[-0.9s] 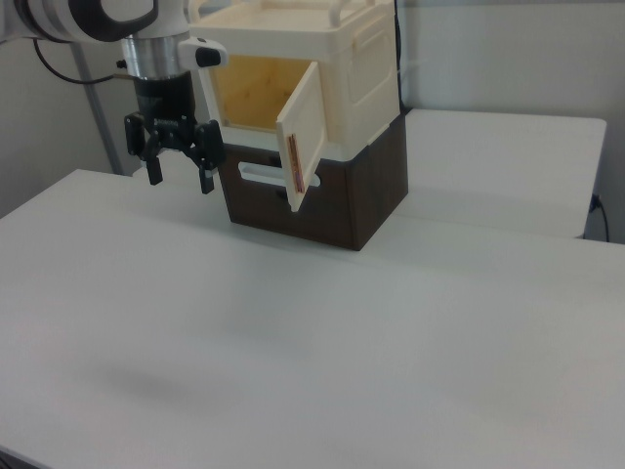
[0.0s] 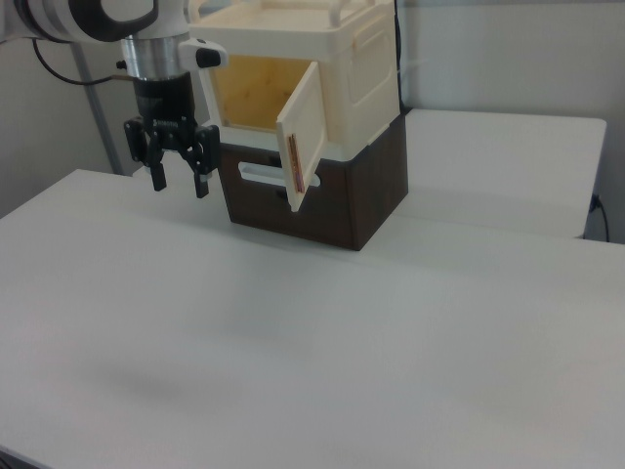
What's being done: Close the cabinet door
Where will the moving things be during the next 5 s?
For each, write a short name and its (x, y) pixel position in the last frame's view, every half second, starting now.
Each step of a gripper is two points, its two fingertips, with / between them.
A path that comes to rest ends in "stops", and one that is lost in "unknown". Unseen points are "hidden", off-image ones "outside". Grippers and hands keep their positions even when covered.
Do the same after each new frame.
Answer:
cream cabinet door: (303, 132) (303, 132) (303, 132) (302, 132) (287, 123) (272, 114) (258, 105) (262, 101) (266, 97) stops
gripper: (203, 196)/(164, 189) (204, 201)/(199, 201) (277, 190)/(272, 191) (348, 158)/(341, 165) (324, 151)/(317, 157) (261, 138)/(255, 142) (206, 128)/(200, 130) (226, 115)/(222, 115) (250, 99)/(246, 99) (254, 94)/(250, 94) (247, 118)/(243, 118)

